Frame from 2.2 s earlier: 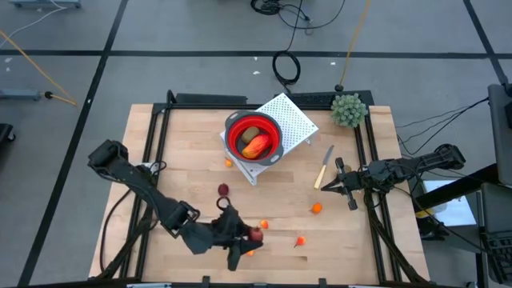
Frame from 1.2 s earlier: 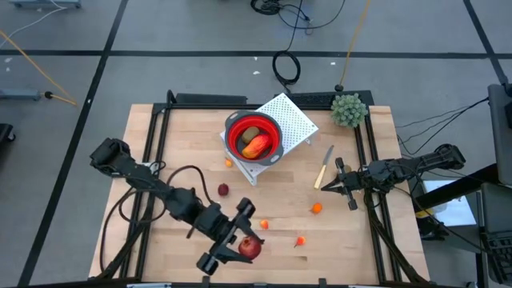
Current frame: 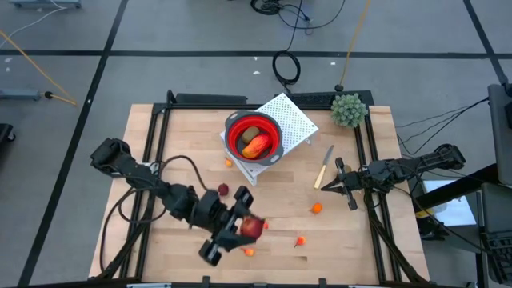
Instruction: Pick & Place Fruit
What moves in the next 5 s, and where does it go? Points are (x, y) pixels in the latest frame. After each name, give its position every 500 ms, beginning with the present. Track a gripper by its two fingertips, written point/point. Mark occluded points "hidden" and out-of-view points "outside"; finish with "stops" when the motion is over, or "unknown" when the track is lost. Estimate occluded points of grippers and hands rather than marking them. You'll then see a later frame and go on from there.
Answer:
dark red pomegranate: (252, 227) (267, 198) (263, 172) (259, 146) (254, 124) (247, 119) hidden hidden hidden hidden hidden
robot's left gripper: (263, 225)/(255, 240) (277, 193)/(276, 202) (279, 164)/(284, 171) (270, 138)/(276, 144) (257, 118)/(265, 125) (248, 116)/(255, 123) (252, 131)/(259, 139) (243, 139)/(249, 146) stops

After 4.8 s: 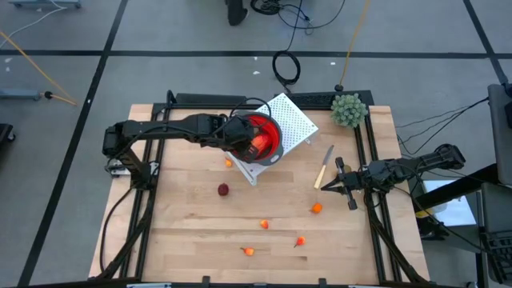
robot's left gripper: (240, 140)/(248, 146) (239, 138)/(249, 147) (235, 135)/(244, 141) (235, 168)/(241, 171) (230, 193)/(234, 195) (227, 207)/(232, 209) (216, 198)/(221, 199) (213, 196)/(223, 199) (210, 194)/(226, 198) (212, 185)/(228, 190) (216, 184)/(231, 189)

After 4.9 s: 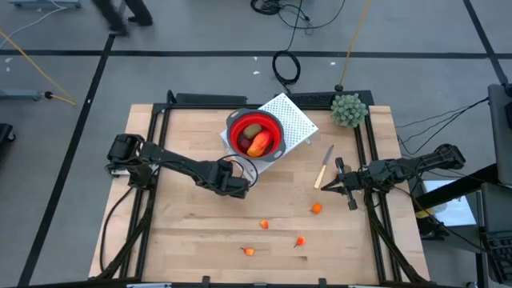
dark red pomegranate: hidden hidden hidden hidden hidden hidden hidden hidden (254, 238) (267, 238) (265, 239)
robot's left gripper: (216, 183)/(232, 188) (214, 187)/(230, 192) (211, 188)/(227, 193) (214, 187)/(229, 192) (214, 188)/(229, 193) (216, 188)/(227, 191) (214, 195)/(223, 198) (219, 209)/(228, 213) (248, 235)/(255, 241) (276, 237)/(277, 246) (277, 234)/(273, 246)

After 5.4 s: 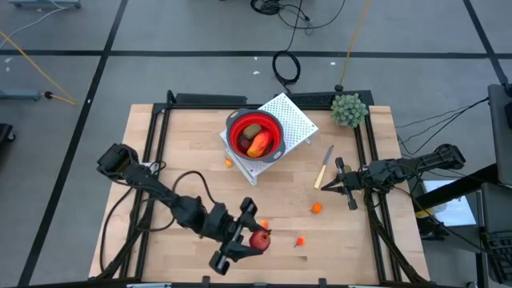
dark red pomegranate: (260, 240) (247, 250) (246, 247) (268, 209) (262, 186) (262, 167) (258, 152) (249, 134) (260, 132) (261, 125) (258, 127)
robot's left gripper: (269, 237)/(262, 254) (249, 252)/(240, 271) (251, 251)/(241, 269) (274, 202)/(276, 217) (264, 178)/(272, 190) (262, 157)/(271, 167) (262, 143)/(271, 153) (244, 125)/(255, 133) (255, 119)/(266, 127) (263, 119)/(274, 128) (260, 114)/(269, 122)

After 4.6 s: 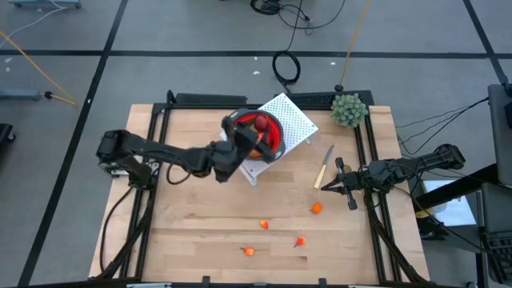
dark red pomegranate: (261, 123) (257, 127) (253, 132) (252, 132) (252, 132) (252, 132) (252, 132) (251, 133) stops
robot's left gripper: (260, 115)/(271, 123) (260, 118)/(269, 125) (253, 132)/(261, 139) (248, 138)/(256, 144) (248, 134)/(255, 142) (248, 132)/(255, 141) (249, 133)/(256, 142) (248, 131)/(257, 142) (240, 122)/(250, 133) (229, 165)/(234, 172) (222, 188)/(226, 192)

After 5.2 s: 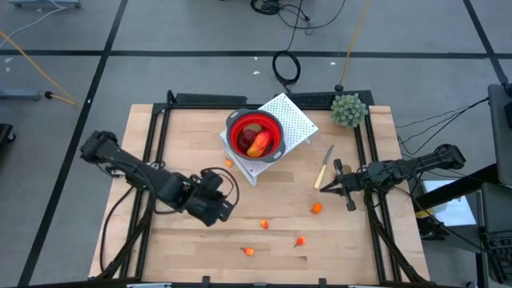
robot's left gripper: (224, 194)/(227, 196) (230, 195)/(231, 195) (226, 187)/(234, 188) (217, 175)/(233, 178) (219, 174)/(235, 180) (222, 166)/(237, 173) (221, 164)/(236, 171) (220, 160)/(235, 166) (224, 161)/(237, 167) (227, 164)/(234, 167) (227, 166)/(231, 167)

